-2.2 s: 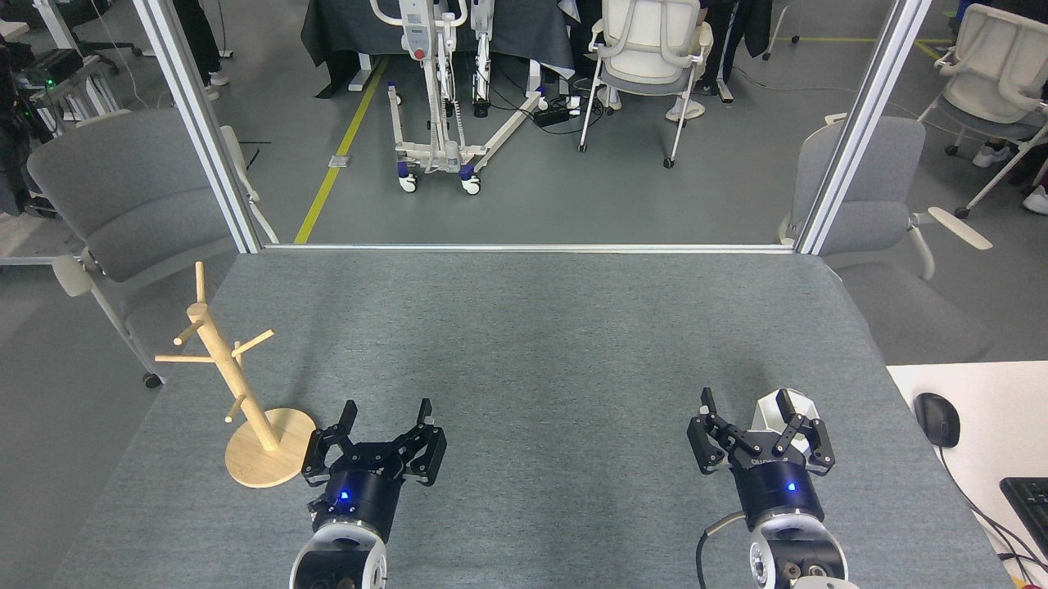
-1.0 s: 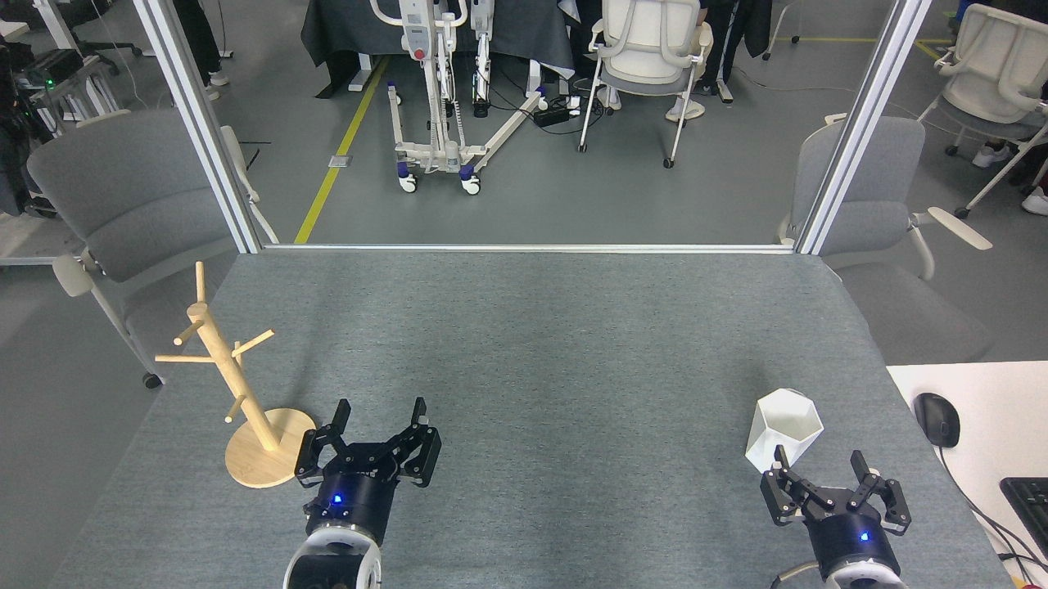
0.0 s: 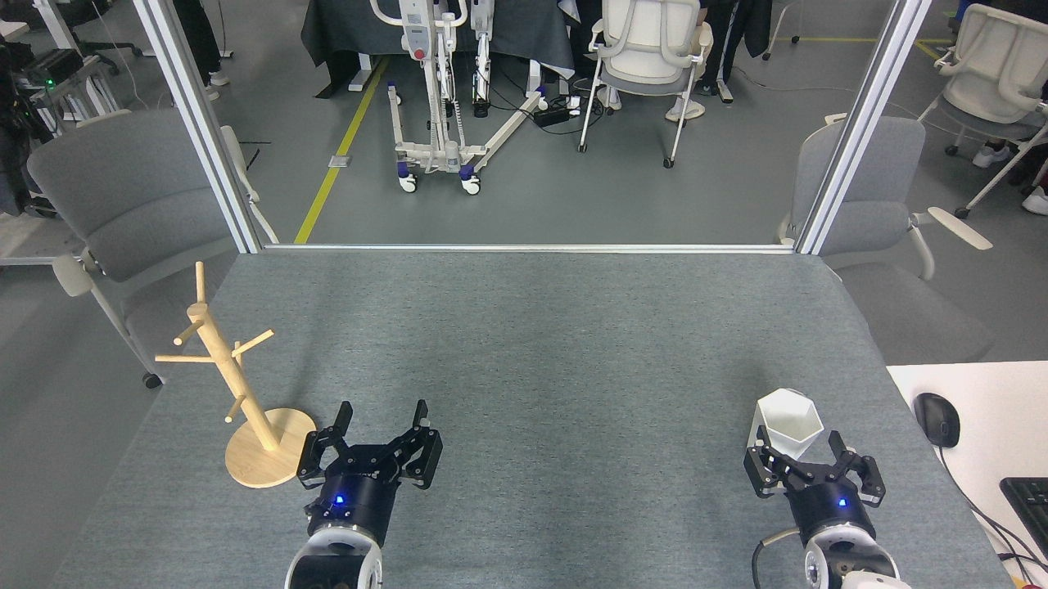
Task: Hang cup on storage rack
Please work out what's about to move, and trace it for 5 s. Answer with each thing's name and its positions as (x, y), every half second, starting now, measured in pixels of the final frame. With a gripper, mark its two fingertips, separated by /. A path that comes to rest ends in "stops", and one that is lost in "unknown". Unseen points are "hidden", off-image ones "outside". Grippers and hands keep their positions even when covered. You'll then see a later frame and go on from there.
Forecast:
white hexagonal cup: (783, 430) (783, 430) (783, 430) (783, 430) (783, 430) (783, 430) (783, 430) (783, 430) (780, 427) (789, 374) (733, 330)
robot's right gripper: (833, 436)/(766, 432) (830, 427)/(764, 423) (827, 424)/(762, 420) (824, 423)/(760, 418) (823, 420)/(759, 415) (824, 419)/(761, 413) (825, 417)/(761, 412) (820, 417)/(760, 411) (785, 408)/(774, 407) (796, 351)/(789, 351) (737, 281)/(736, 281)

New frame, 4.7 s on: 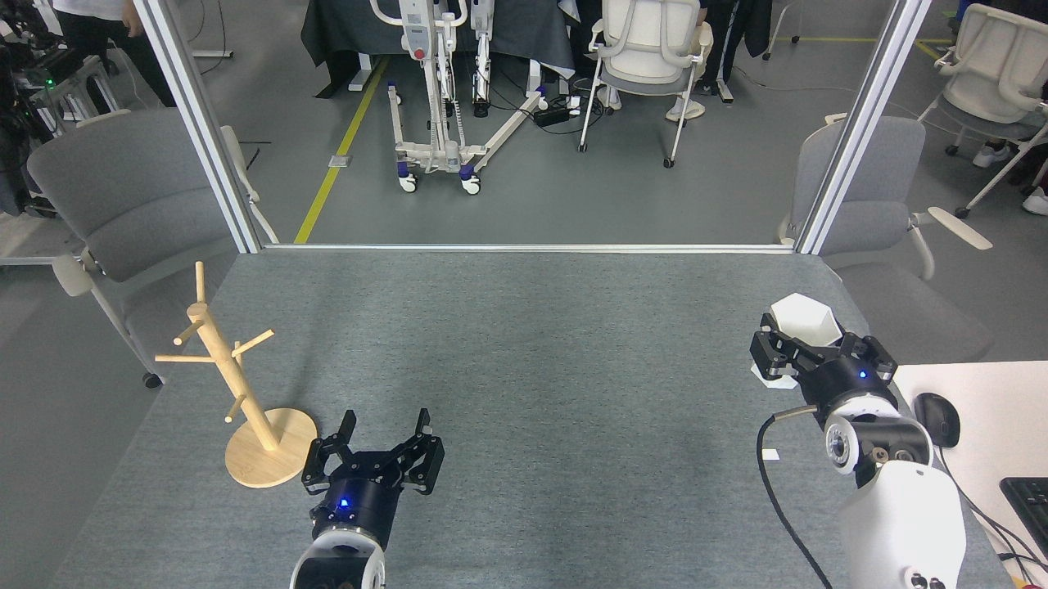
white hexagonal cup: (794, 340) (697, 325) (629, 323) (593, 334) (569, 347) (558, 365) (542, 369) (519, 387) (516, 389) (512, 395) (507, 403)
robot's left gripper: (358, 412)/(425, 410) (359, 401)/(427, 402) (472, 380)/(540, 413) (527, 375)/(589, 419) (547, 367)/(605, 415) (546, 367)/(602, 414) (532, 379)/(585, 421) (510, 399)/(563, 440) (499, 409)/(551, 454) (513, 383)/(558, 423) (533, 417)/(533, 417)
robot's right gripper: (799, 316)/(795, 316) (698, 283)/(697, 283) (620, 294)/(619, 294) (589, 309)/(588, 309) (569, 324)/(568, 324) (553, 342)/(553, 342) (538, 346)/(538, 346) (514, 368)/(514, 368) (516, 368)/(516, 368) (511, 375)/(511, 375) (502, 384)/(502, 384)

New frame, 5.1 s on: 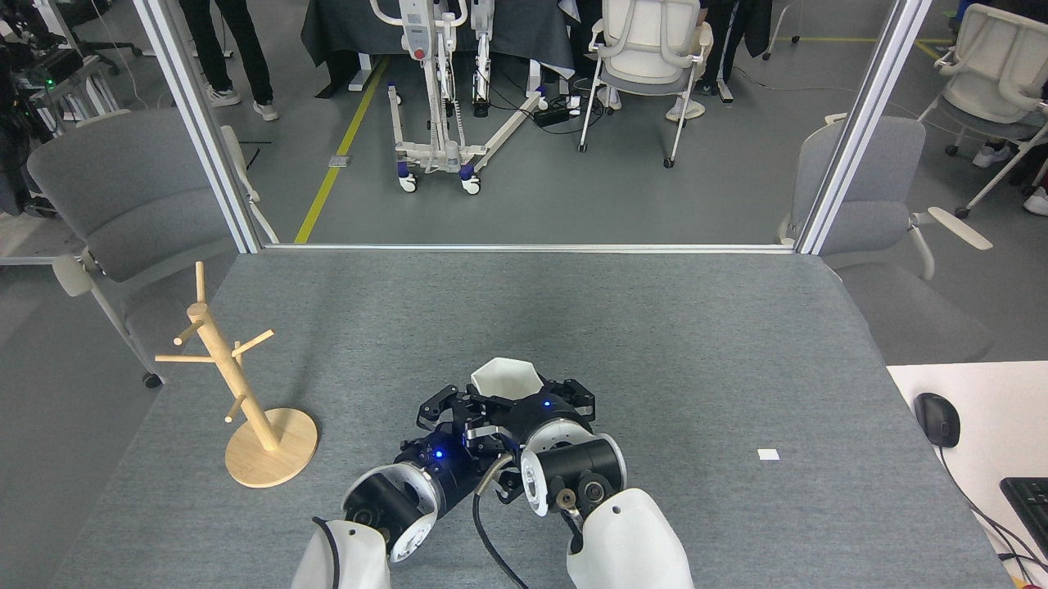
white hexagonal cup: (506, 404) (512, 418) (427, 469) (257, 497) (125, 439) (101, 389) (131, 378) (152, 375) (172, 380) (181, 392) (192, 398)
robot's left gripper: (531, 417)/(531, 417) (531, 433)/(531, 433) (445, 477)/(445, 477) (285, 492)/(285, 492) (147, 426)/(147, 426) (125, 386)/(125, 386) (159, 377)/(159, 377) (178, 376)/(178, 376) (159, 370)/(219, 396) (155, 371)/(224, 400) (163, 393)/(231, 418)
robot's right gripper: (509, 383)/(494, 385) (541, 309)/(468, 317) (713, 246)/(645, 229) (808, 386)/(739, 386) (802, 436)/(733, 438) (796, 443)/(727, 445) (768, 431)/(699, 436) (748, 412)/(679, 420) (756, 420)/(687, 424) (754, 401)/(685, 407) (737, 361)/(668, 367)

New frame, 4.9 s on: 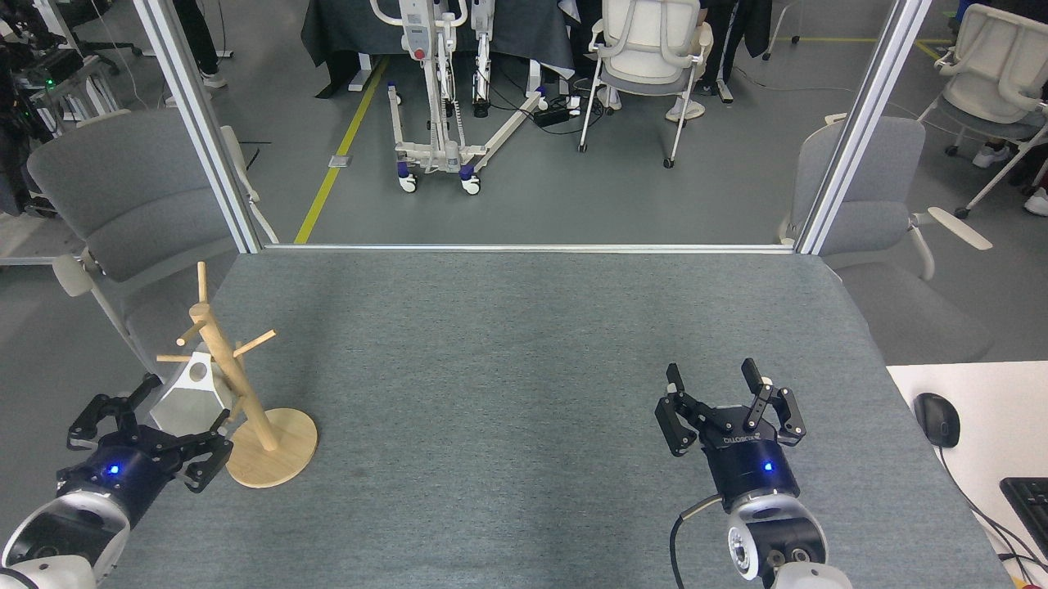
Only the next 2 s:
robot's left gripper: (161, 386)/(230, 413) (139, 412)/(210, 431) (155, 451)/(224, 469) (338, 436)/(399, 443) (390, 365)/(460, 371)
robot's right gripper: (744, 363)/(674, 368) (752, 430)/(682, 430) (750, 413)/(679, 412) (743, 405)/(673, 407) (741, 384)/(671, 386)

